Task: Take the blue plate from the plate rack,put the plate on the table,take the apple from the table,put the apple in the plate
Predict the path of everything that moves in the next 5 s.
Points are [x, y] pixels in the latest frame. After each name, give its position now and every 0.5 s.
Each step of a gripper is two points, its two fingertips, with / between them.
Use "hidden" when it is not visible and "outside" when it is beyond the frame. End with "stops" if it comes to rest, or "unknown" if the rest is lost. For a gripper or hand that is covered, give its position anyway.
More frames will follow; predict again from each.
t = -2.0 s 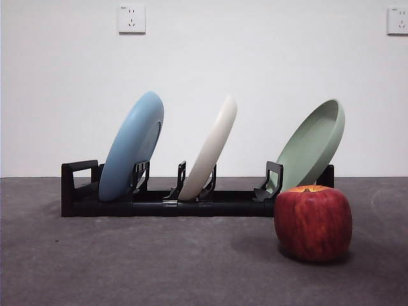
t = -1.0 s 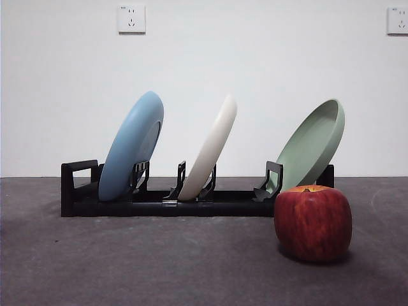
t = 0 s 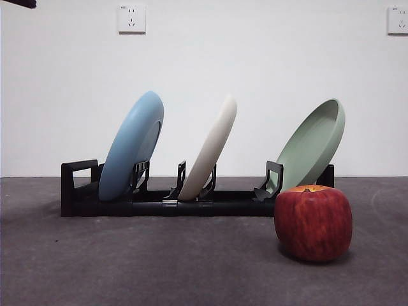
blue plate: [131, 146] [131, 146] [131, 146] [131, 146] [131, 146] [136, 115] [96, 18] [72, 10] [107, 144] [138, 236] [138, 242]
left gripper: [34, 8]/[36, 1] [35, 28]/[62, 1] [93, 41]/[120, 13] [127, 77]/[148, 65] [133, 105]/[158, 98] [145, 72]/[158, 75] outside outside [152, 116]/[157, 127] [178, 237]/[181, 250] outside

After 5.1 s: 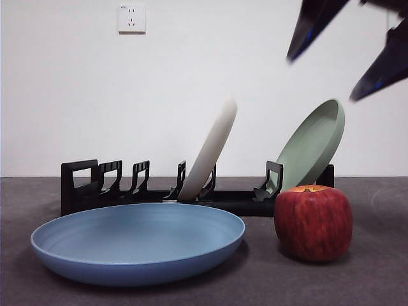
red apple: [313, 223] [313, 223] [274, 166] [203, 113] [138, 185] [144, 215] stops
right gripper: [289, 61]/[352, 100] [273, 215]/[340, 200] [240, 184]/[305, 172] [172, 125]/[232, 123] [103, 206]/[170, 189] [111, 239]/[178, 218] [121, 148]/[196, 148] [142, 38]/[214, 60] outside [276, 84]/[281, 91] [279, 87]/[284, 94]

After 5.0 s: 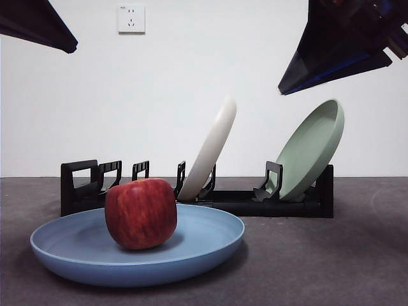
right gripper: [279, 87]/[284, 94] [278, 87]/[283, 94] [279, 87]/[284, 94] [281, 84]/[286, 91] [289, 71]/[293, 78] outside outside outside outside outside outside

